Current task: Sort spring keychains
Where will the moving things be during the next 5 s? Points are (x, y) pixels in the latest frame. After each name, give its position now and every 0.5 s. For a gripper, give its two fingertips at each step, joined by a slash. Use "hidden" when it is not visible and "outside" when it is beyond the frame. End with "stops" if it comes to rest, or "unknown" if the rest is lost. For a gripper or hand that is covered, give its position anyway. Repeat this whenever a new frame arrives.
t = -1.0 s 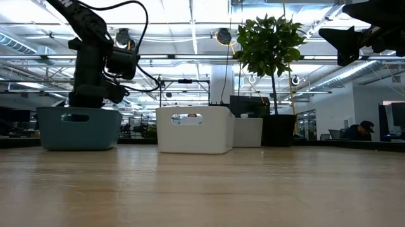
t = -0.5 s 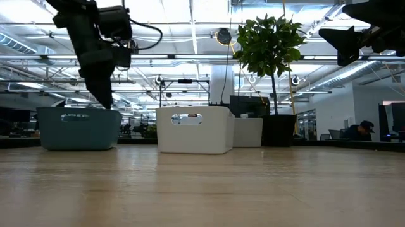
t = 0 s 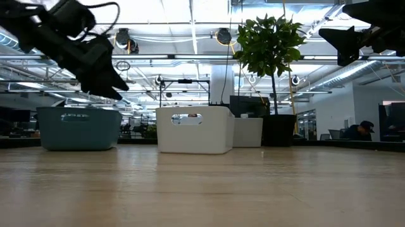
robot's left gripper: (123, 98)/(129, 88) (128, 83)/(127, 68) (118, 78)/(113, 63) (108, 75)/(107, 60) stops

